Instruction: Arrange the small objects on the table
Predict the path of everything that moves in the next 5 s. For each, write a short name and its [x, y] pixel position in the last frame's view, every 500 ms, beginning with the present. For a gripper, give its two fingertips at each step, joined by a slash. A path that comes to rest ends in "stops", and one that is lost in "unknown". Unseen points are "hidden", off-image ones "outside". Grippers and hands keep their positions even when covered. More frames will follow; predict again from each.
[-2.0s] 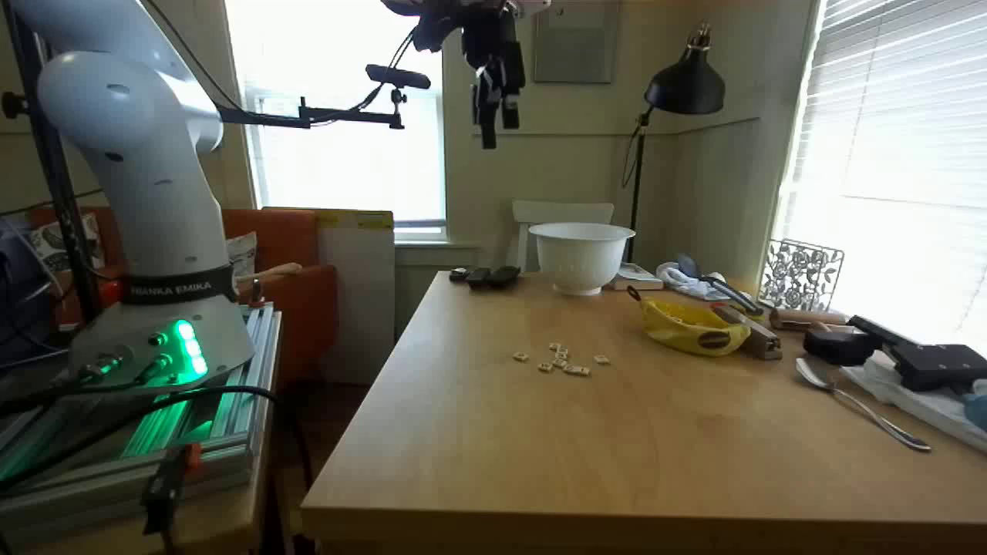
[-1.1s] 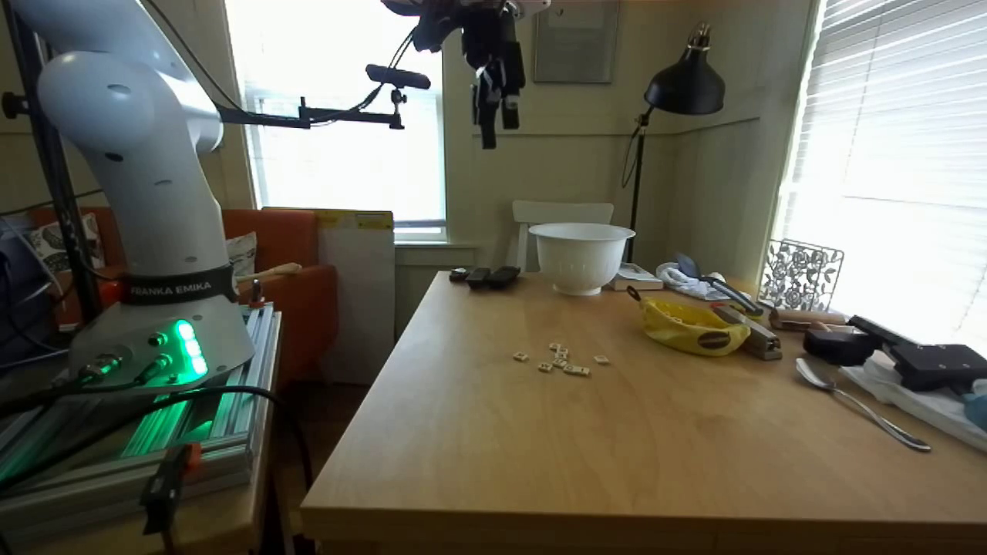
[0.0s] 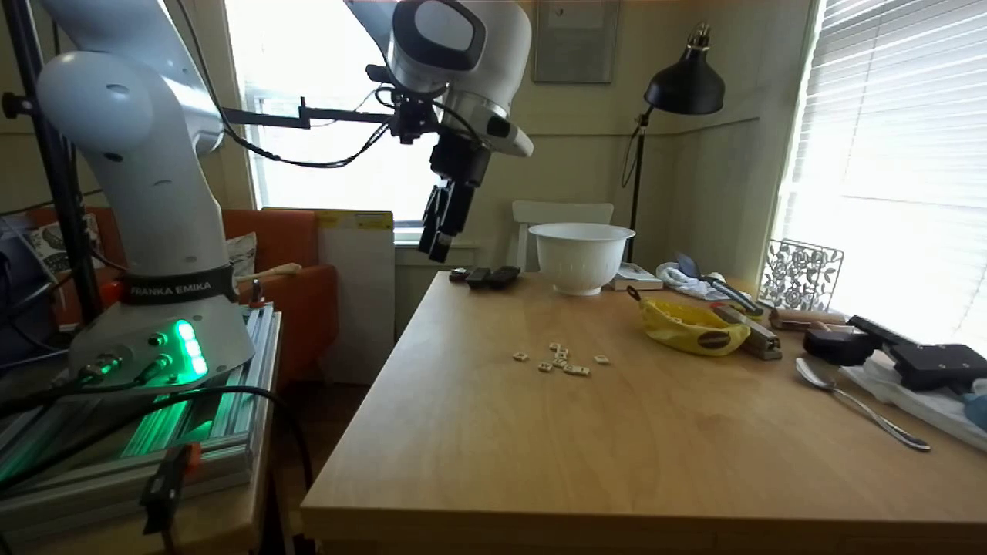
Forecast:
gripper: [438, 261]/[426, 253] [443, 270]/[433, 260] [444, 297]/[439, 272] [465, 296]/[455, 267] [469, 296]/[459, 267] [500, 308]/[485, 283] [514, 323]/[496, 298] [544, 322]/[519, 303] [553, 337]/[528, 322] [556, 341]/[545, 336] [555, 343]/[554, 343]

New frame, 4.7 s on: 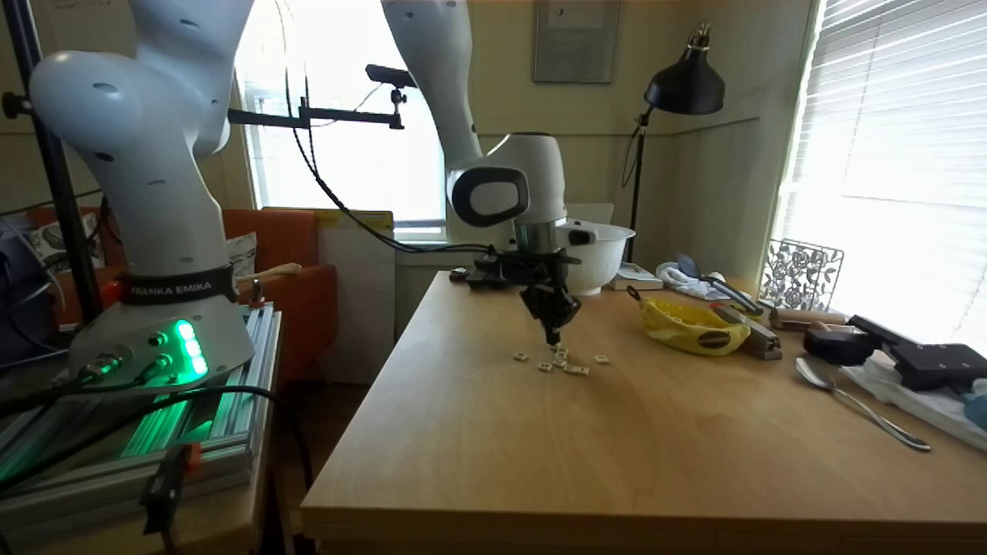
gripper: [555, 343]/[552, 341] [555, 344]/[555, 344] [553, 343]/[553, 343] [551, 338]/[551, 338] [573, 286]/[573, 286] [552, 309]/[552, 308] [555, 344]/[555, 344] stops

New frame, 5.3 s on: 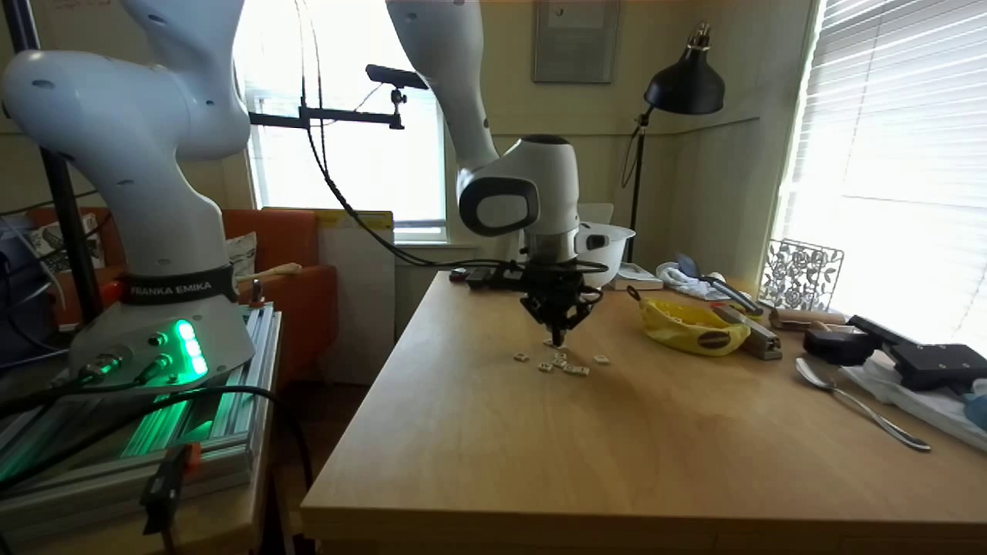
gripper: [559, 343]/[558, 343] [558, 343]/[558, 343] [556, 343]/[556, 343] [567, 315]/[566, 315] [610, 225]/[610, 225] [573, 242]/[573, 242] [549, 291]/[548, 291] [550, 319]/[550, 319] [554, 344]/[554, 344] [560, 352]/[559, 351] [561, 355]/[561, 355]

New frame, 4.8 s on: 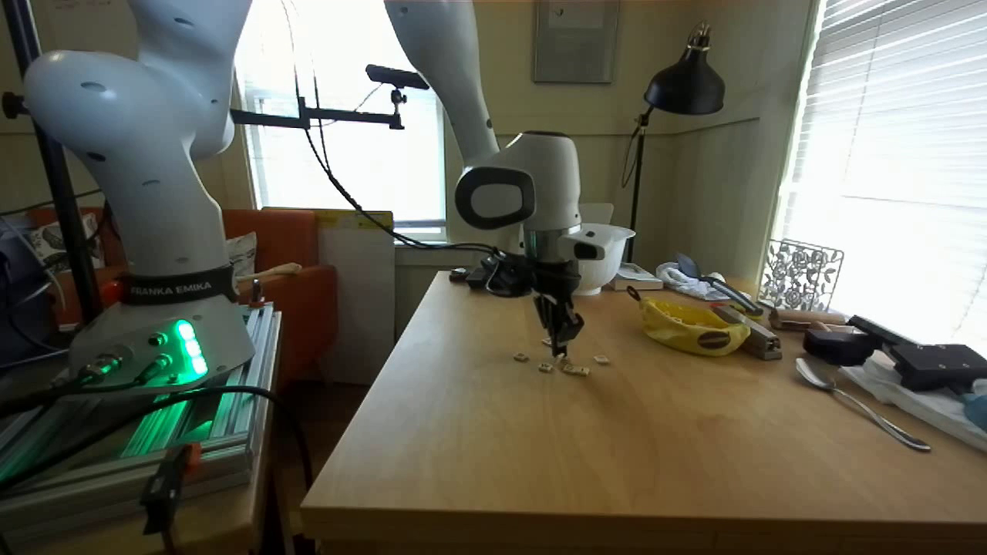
gripper: [560, 356]/[560, 356] [559, 351]/[559, 351] [564, 355]/[564, 355] [566, 356]/[565, 356] [566, 356]/[566, 356] [565, 355]/[565, 354] [574, 348]/[574, 348] [580, 341]/[579, 341] [573, 337]/[572, 337] [576, 348]/[576, 347] [567, 350]/[567, 350]

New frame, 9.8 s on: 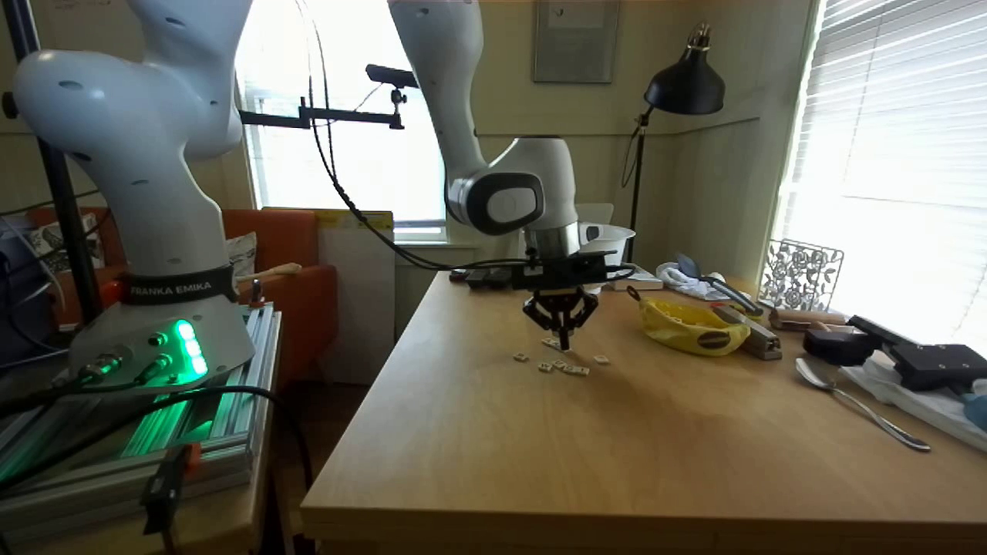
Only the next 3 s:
gripper: [565, 347]/[565, 347] [565, 347]/[565, 347] [565, 347]/[564, 347] [597, 273]/[596, 273] [604, 223]/[589, 224] [586, 226]/[553, 224] [587, 223]/[554, 217]

